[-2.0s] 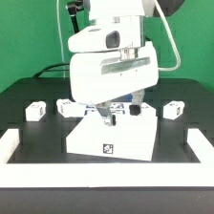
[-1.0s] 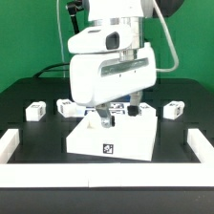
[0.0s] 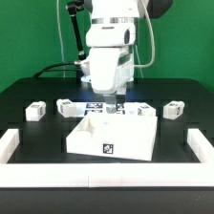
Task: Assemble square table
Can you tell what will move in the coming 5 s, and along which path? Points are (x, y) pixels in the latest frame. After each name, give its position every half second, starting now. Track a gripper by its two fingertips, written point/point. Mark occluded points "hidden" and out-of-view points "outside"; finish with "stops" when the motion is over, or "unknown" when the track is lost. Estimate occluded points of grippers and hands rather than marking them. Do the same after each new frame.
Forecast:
white square tabletop: (113, 135) (113, 135) (113, 135) (111, 136) (109, 138) (108, 138) (141, 143) (148, 146) (158, 149) (158, 151) (158, 151)
gripper: (112, 112)/(119, 104) (122, 119)/(129, 109) (121, 128)/(128, 117) (122, 126)/(126, 120) (124, 124)/(124, 123) (125, 124)/(125, 123) (143, 128)/(143, 127) (147, 131)/(146, 130) (153, 134)/(153, 133) (155, 136)/(152, 130) (157, 140)/(153, 130)

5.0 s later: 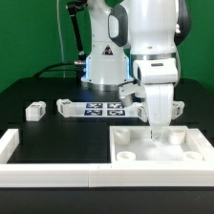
gripper: (157, 140)/(153, 130) (157, 139)/(153, 129) (170, 105)/(179, 98) (171, 103)/(190, 98) (165, 92)/(194, 92) (165, 95)/(193, 97) (156, 107)/(180, 110) (155, 99)/(179, 103) (158, 102)/(181, 107) (162, 105)/(185, 110) (169, 106)/(187, 111)

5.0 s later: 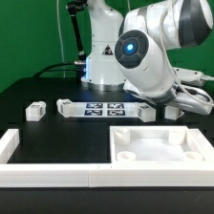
white table leg: (175, 110) (176, 110) (169, 98) (167, 85) (166, 76) (174, 71) (188, 81) (200, 85) (194, 94) (194, 102) (195, 115)
gripper: (169, 106)/(187, 111) (173, 107)/(183, 109) (167, 99)/(178, 101) (161, 77)/(173, 78) (158, 70)/(172, 70) (167, 66)/(182, 65) (189, 77)/(206, 74) (189, 81)/(206, 78) (184, 89)/(201, 88) (182, 103)/(200, 102) (183, 116)/(200, 115)

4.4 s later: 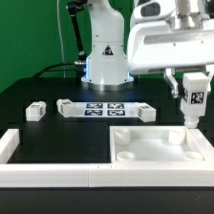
white table leg: (194, 99) (195, 112) (196, 125) (198, 134) (196, 136) stops
gripper: (183, 98)/(201, 97) (182, 114)/(199, 113) (182, 123)/(199, 122) (188, 129)/(205, 129) (186, 133)/(203, 132) (179, 134)/(209, 132) (175, 134)/(212, 132) (175, 118)/(212, 117) (177, 126)/outside (187, 126)/(205, 126) (188, 125)/(206, 128)

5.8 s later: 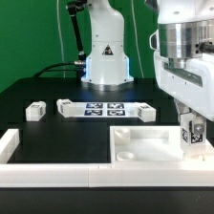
white table leg: (193, 137) (196, 137) (196, 137) (198, 137) (196, 137) (196, 138) (197, 138) (197, 138) (197, 138) (194, 138) (195, 139)
gripper: (188, 125)/(196, 131) (183, 124)/outside (180, 129)/outside (191, 130)/(210, 132) (193, 129)/(206, 134) (195, 130)/(204, 136) (184, 128)/outside (181, 131)/outside (191, 132)/(209, 134) (189, 132)/(200, 136) (194, 132)/(203, 137)

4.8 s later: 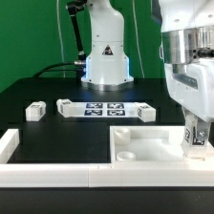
gripper: (194, 132)/(201, 137) (189, 128)/outside (180, 131)/outside (186, 132)/(212, 134) (193, 131)/(206, 135) (197, 132)/(204, 137) (182, 132)/outside (180, 133)/outside (190, 134)/(208, 135) (193, 132)/(204, 137) (195, 133)/(200, 138)

